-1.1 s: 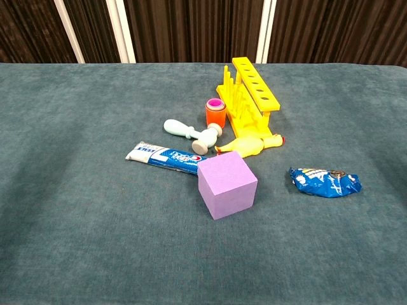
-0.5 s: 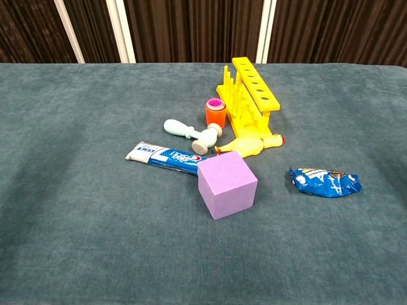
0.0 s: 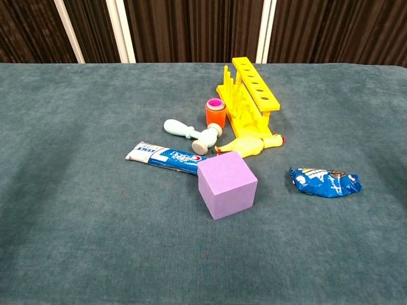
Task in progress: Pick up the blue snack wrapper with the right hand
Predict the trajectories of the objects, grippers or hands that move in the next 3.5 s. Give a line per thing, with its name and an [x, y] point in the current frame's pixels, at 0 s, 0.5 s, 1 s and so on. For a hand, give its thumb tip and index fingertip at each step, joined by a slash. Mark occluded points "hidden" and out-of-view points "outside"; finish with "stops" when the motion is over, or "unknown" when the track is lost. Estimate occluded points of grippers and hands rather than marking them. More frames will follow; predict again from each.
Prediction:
blue snack wrapper: [326, 182] [326, 182] [326, 182] [326, 182] [324, 179] [322, 173] [349, 109] [399, 14]
right robot hand: outside outside [383, 194]/[355, 129] [339, 210]/[310, 151] [325, 194]/[309, 158] [315, 165]/[311, 161] [340, 100]/[335, 93] outside

